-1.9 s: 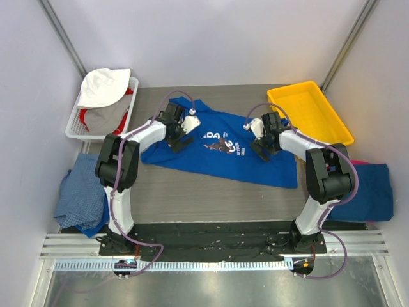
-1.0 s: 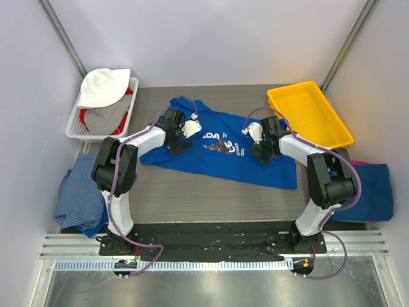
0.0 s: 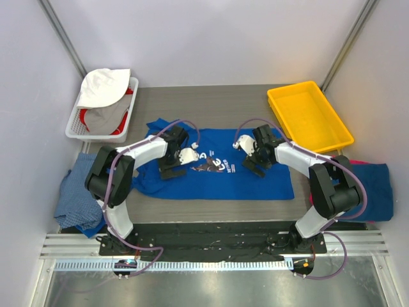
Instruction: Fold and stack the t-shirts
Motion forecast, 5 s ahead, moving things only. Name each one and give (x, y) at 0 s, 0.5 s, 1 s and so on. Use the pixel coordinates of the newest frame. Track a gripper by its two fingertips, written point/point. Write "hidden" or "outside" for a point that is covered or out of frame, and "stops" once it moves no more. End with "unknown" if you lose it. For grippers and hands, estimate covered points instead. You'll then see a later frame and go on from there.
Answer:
robot's left gripper: (158, 159)/(163, 178) (156, 165)/(161, 184) (156, 124)/(167, 143) (161, 114)/(174, 127) (171, 113)/(183, 123) (173, 117)/(183, 125) (173, 121)/(182, 127) (177, 124)/(181, 127) stops
robot's right gripper: (260, 173)/(269, 157) (260, 174)/(269, 158) (260, 158)/(271, 142) (254, 145)/(267, 132) (254, 147)/(267, 134) (256, 153)/(269, 140) (257, 155)/(269, 142) (257, 155)/(270, 142) (259, 153)/(272, 141) (261, 136)/(277, 128) (262, 135)/(279, 131)

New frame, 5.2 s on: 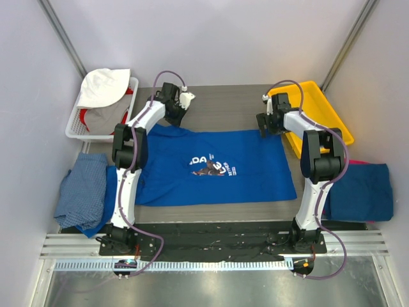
blue printed t-shirt: (211, 168) (211, 166) (212, 165) (213, 165) (214, 165) (214, 166) (215, 170) (215, 173) (215, 174) stops
robot's left gripper: (179, 125)/(179, 126) (179, 126)/(179, 126) (178, 126)/(179, 126) (178, 128)/(178, 128) (176, 127)/(176, 127) (177, 123)/(178, 123) (175, 138)/(175, 138) (175, 148)/(175, 148) (172, 154)/(173, 154) (174, 162)/(175, 162) (175, 173)/(175, 173)
robot's right gripper: (263, 137)/(280, 133) (263, 134)/(279, 131) (263, 132)/(274, 130) (269, 133)/(269, 133) (271, 136)/(271, 136) (274, 135)/(274, 135) (276, 141)/(276, 141) (277, 147)/(277, 147) stops

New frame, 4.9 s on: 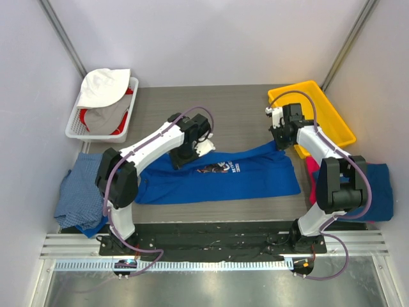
robot's left gripper: (175, 169)/(175, 169) (175, 180)/(175, 181) (174, 187)/(174, 187) (176, 188)/(176, 188) (180, 185)/(180, 185) (183, 183)/(183, 184) stops
robot's right gripper: (279, 148)/(279, 148) (279, 149)/(279, 149) (280, 149)/(280, 149) (280, 152)/(287, 149) (282, 153)/(291, 149) (280, 153)/(289, 148) (276, 141)/(286, 138) (276, 141)/(286, 140) (276, 143)/(286, 142) (277, 147)/(287, 146) (277, 147)/(284, 146)

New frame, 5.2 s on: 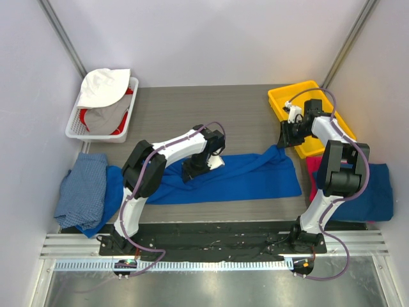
robot's left gripper: (184, 182)/(184, 182) (184, 182)/(184, 182) (184, 182)/(184, 182) (184, 182)/(184, 182) (184, 182)/(184, 182) (178, 182)/(178, 182) (175, 180)/(175, 181) (175, 181)/(175, 181) (175, 184)/(175, 184) (174, 181)/(175, 183) (172, 176)/(181, 192)
robot's right gripper: (278, 147)/(282, 147) (280, 146)/(280, 146) (283, 131)/(283, 131) (285, 141)/(285, 141) (287, 157)/(287, 157) (293, 166)/(293, 166) (291, 169)/(297, 167) (294, 169)/(301, 167) (287, 171)/(295, 169) (286, 162)/(294, 160) (286, 163)/(294, 161)

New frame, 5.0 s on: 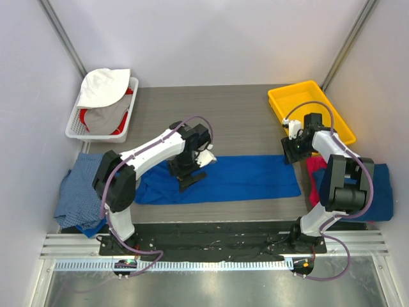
robot's left gripper: (173, 177)/(182, 192) (159, 177)/(166, 190) (159, 183)/(164, 195) (160, 188)/(164, 199) (161, 191)/(163, 195) (162, 187)/(163, 191) (162, 190)/(164, 194) (162, 192)/(164, 196) stops
robot's right gripper: (286, 163)/(294, 161) (286, 166)/(294, 164) (286, 169)/(294, 166) (287, 168)/(294, 166) (287, 169)/(295, 166) (287, 169)/(294, 166) (287, 169)/(294, 166) (287, 170)/(294, 167) stops

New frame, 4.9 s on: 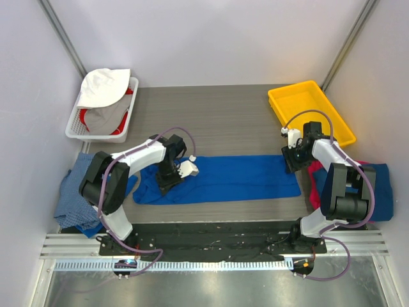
blue printed t-shirt: (216, 179) (216, 179) (216, 180) (215, 180) (215, 180) (215, 180) (215, 180) (216, 178) (216, 171) (216, 160) (215, 159)
robot's left gripper: (163, 193)/(164, 195) (165, 192)/(166, 194) (166, 197)/(166, 197) (162, 201)/(162, 203) (162, 184)/(166, 195) (162, 165)/(171, 182) (160, 168)/(170, 184) (163, 162)/(173, 178) (168, 149)/(179, 164) (169, 126)/(181, 140) (163, 112)/(177, 127)
robot's right gripper: (287, 172)/(294, 170) (287, 173)/(293, 171) (287, 174)/(293, 172) (287, 174)/(293, 172) (288, 170)/(299, 166) (282, 164)/(296, 158) (272, 167)/(286, 159) (273, 167)/(286, 158) (273, 169)/(286, 160) (275, 168)/(288, 159) (271, 164)/(285, 156)

